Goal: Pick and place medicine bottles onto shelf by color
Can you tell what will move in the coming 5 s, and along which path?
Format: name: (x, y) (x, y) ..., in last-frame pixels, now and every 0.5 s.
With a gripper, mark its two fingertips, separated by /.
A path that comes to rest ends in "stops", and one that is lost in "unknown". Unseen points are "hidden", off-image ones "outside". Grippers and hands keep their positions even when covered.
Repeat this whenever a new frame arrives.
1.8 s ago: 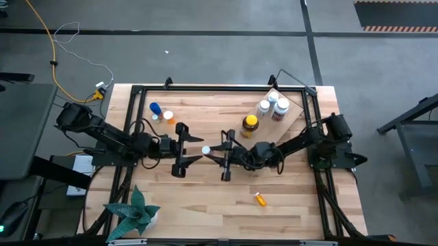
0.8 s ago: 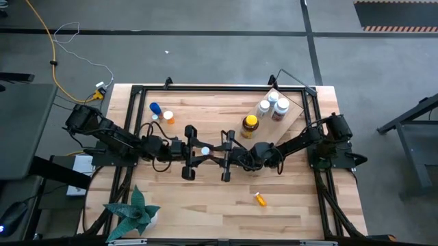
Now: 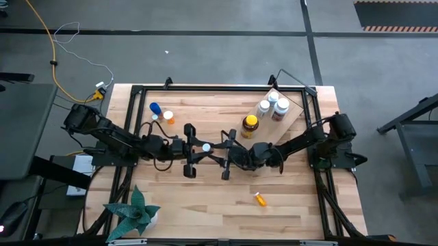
small white-capped vial: (206, 148) (201, 147) (204, 150) (207, 153) (209, 125) (221, 116) (227, 106) (233, 100) (240, 107) (245, 114) (246, 122)
brown bottle with yellow cap: (250, 126) (250, 126) (250, 126) (250, 126) (250, 126) (250, 126) (250, 126) (250, 126) (250, 126) (250, 128) (252, 135)
robot's left gripper: (213, 146)/(214, 152) (208, 144)/(209, 150) (213, 150)/(213, 156) (213, 151)/(212, 156) (213, 116)/(215, 121) (225, 117)/(226, 120) (230, 106)/(231, 110) (235, 99)/(237, 102) (244, 106)/(245, 109) (250, 113)/(250, 117) (251, 123)/(251, 128)
robot's right gripper: (205, 153)/(206, 146) (212, 153)/(213, 145) (211, 156)/(212, 148) (212, 158)/(213, 149) (225, 160)/(226, 151) (227, 163)/(229, 154) stops

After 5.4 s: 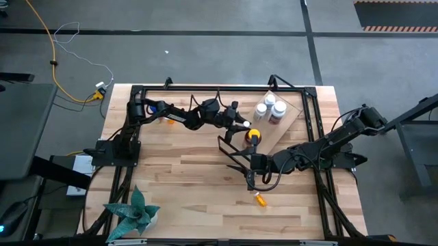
robot's left gripper: (251, 126)/(250, 130) (251, 133)/(250, 137) (254, 136)/(253, 140) (253, 134)/(252, 140) (253, 131)/(252, 139) (253, 130)/(252, 138) (252, 131)/(250, 139) (252, 132)/(251, 139) (253, 130)/(251, 138) (252, 131)/(250, 138) (246, 131)/(244, 139)

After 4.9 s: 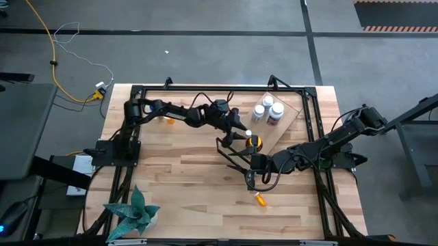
robot's left gripper: (247, 131)/(246, 139) (237, 121)/(236, 130) (216, 90)/(217, 98) (191, 107)/(193, 114) (184, 111)/(186, 118) (182, 110)/(187, 121) (167, 105)/(177, 112) (168, 106)/(177, 113) (165, 107)/(174, 111) (166, 108)/(175, 112) (166, 112)/(175, 116)
robot's right gripper: (227, 165)/(228, 156) (227, 165)/(228, 156) (227, 165)/(228, 156) (226, 160)/(227, 150) (225, 154)/(227, 145) stops

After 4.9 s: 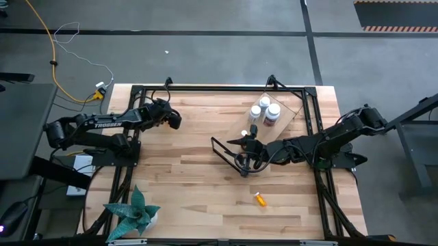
orange bottle with white cap: hidden hidden hidden hidden hidden (210, 122) (228, 126) (233, 118) (232, 107) (243, 104) (244, 120)
slim white bottle: (254, 115) (254, 115) (254, 115) (254, 115) (254, 115) (254, 115) (256, 114) (262, 111) stops
white bottle with blue label: (264, 105) (264, 105) (264, 105) (264, 105) (264, 105) (264, 105) (265, 105) (272, 102) stops
robot's left gripper: (166, 111)/(174, 115) (165, 114)/(174, 118) (166, 114)/(175, 118) (171, 113)/(178, 116) (189, 112)/(194, 117) (212, 117)/(215, 125) (231, 120)/(232, 129) (233, 112)/(234, 121) (232, 101)/(234, 110) (243, 99)/(245, 107) (246, 115)/(246, 123)

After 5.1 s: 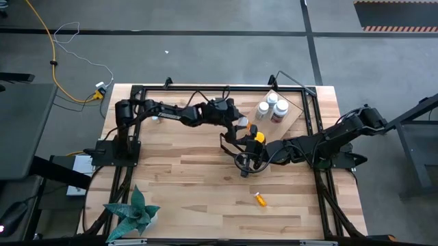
orange bottle with white cap: (244, 123) (242, 133) (238, 136) (234, 137) (233, 138) (234, 139) (233, 138) (233, 137) (233, 139) stops
wooden shelf with black frame: (267, 126) (264, 128) (264, 129) (261, 130) stops
brown bottle with yellow cap: (257, 141) (255, 145) (255, 146) hidden hidden hidden (246, 148) (247, 148) (247, 149) hidden hidden
slim white bottle: (262, 111) (258, 115) (257, 116) (254, 117) stops
white bottle with blue label: (272, 102) (267, 106) (266, 107) (264, 107) stops
large white bottle with dark label: (279, 111) (275, 115) (274, 116) stops
robot's left gripper: (246, 118)/(246, 126) (246, 131)/(245, 139) (241, 135)/(240, 143) (236, 133)/(235, 142) (237, 134)/(235, 142) (237, 134)/(235, 144) (233, 131)/(232, 142) (234, 130)/(233, 141) (233, 133)/(232, 144) (236, 135)/(235, 146) (238, 135)/(238, 146)

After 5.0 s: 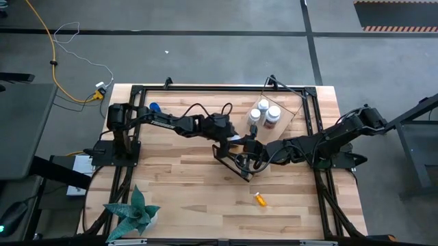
robot's left gripper: (238, 135)/(238, 146) (240, 130)/(240, 140) (243, 128)/(244, 139) (240, 110)/(242, 121) (227, 112)/(229, 119) (234, 123)/(234, 123) (236, 133)/(236, 133) (236, 139)/(236, 139) (224, 118)/(224, 118) (197, 111)/(197, 111) (182, 108)/(182, 109)

